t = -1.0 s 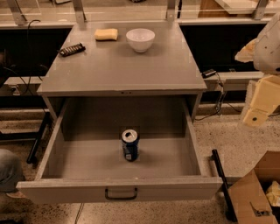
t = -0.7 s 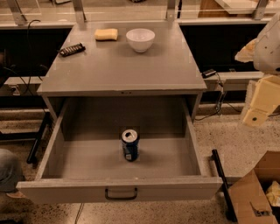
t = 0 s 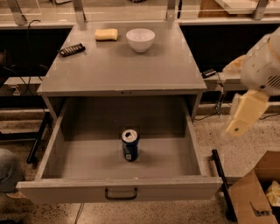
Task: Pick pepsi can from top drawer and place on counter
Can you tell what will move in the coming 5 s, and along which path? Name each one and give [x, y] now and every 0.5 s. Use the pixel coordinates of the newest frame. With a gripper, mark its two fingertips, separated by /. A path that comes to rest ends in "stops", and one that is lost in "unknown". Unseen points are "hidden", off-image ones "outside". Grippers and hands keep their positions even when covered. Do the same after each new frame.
blue pepsi can: [130, 145] [130, 145] [130, 145] [130, 145] [130, 145] [130, 145] [130, 145] [130, 145] [130, 145] [143, 128] [156, 111]
robot gripper with yellow fingers: [226, 137]/[224, 71] [181, 154]/[188, 100] [169, 157]/[179, 106] [158, 162]/[171, 114] [143, 163]/[162, 121] [132, 157]/[155, 119] [125, 154]/[148, 121] [119, 153]/[140, 123] [120, 147]/[130, 131] [134, 130]/[144, 114] [147, 113]/[157, 96]

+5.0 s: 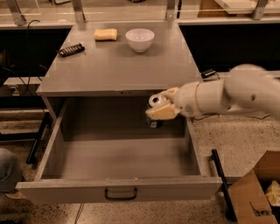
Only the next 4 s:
blue pepsi can: [156, 111] [171, 82] [168, 73] [161, 60] [156, 55] [154, 56] [156, 56] stops
robot gripper with yellow fingers: [147, 113]/[157, 96] [162, 83]/[172, 65] [160, 73]/[171, 55] [152, 58]/[162, 42] [147, 52]/[156, 38] [145, 52]/[154, 39] [146, 54]/[162, 35] [148, 55]/[170, 29] [154, 56]/[176, 25]

